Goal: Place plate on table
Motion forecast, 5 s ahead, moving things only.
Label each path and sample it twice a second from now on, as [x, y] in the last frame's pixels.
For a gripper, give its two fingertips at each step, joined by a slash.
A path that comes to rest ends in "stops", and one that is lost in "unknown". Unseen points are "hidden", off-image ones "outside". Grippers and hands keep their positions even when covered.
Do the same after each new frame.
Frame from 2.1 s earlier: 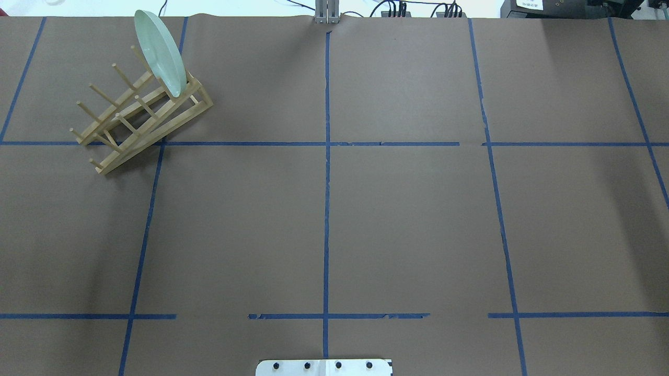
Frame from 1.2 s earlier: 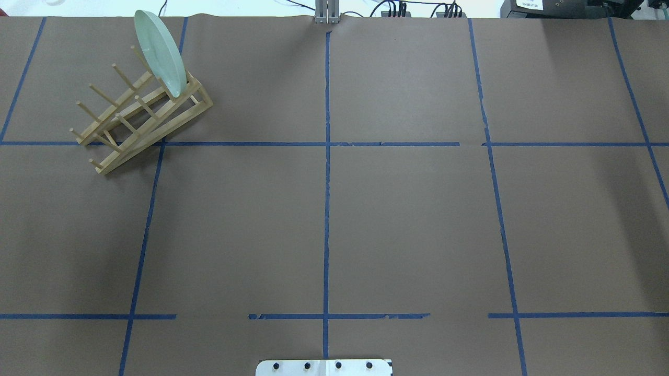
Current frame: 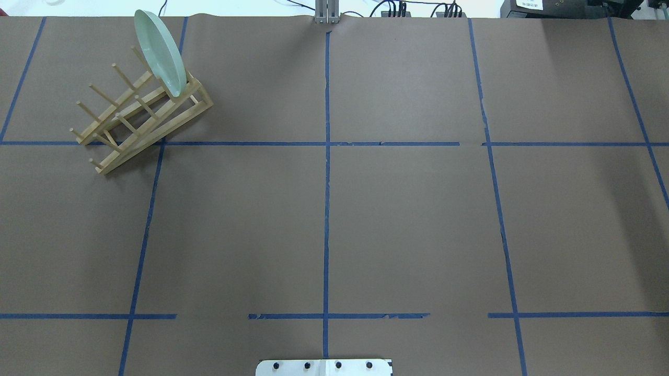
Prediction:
pale green plate: [160, 53] [160, 53] [160, 53] [160, 53] [151, 46] [132, 30] [112, 14] [107, 7] [125, 14] [148, 32] [193, 83]
robot's left gripper: outside [58, 33]/outside [121, 29]/outside [145, 32]/[167, 0] [158, 34]/[177, 8] [164, 20]/[167, 16] outside outside outside outside [230, 73]/[231, 73]

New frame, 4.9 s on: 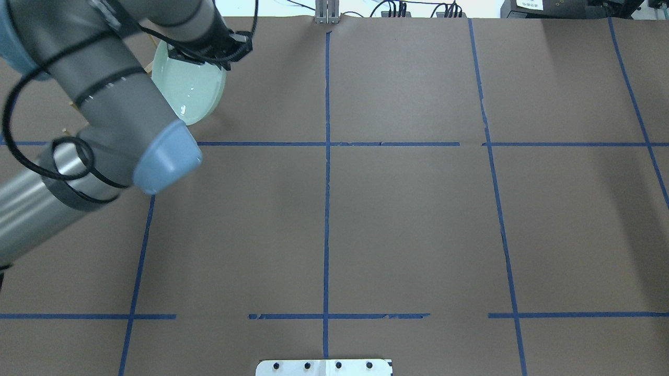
pale green plate: [189, 80] [216, 101] [229, 106] [240, 112] [250, 132] [255, 158] stops
robot's left gripper: [224, 64]/[226, 64] [258, 109]/[260, 110] [263, 131]/[264, 132] [274, 139]/[275, 140] [280, 156]/[281, 157] [272, 158]/[281, 165] [263, 141]/[299, 167] [224, 84]/[268, 102] [92, 29]/[135, 44] outside outside

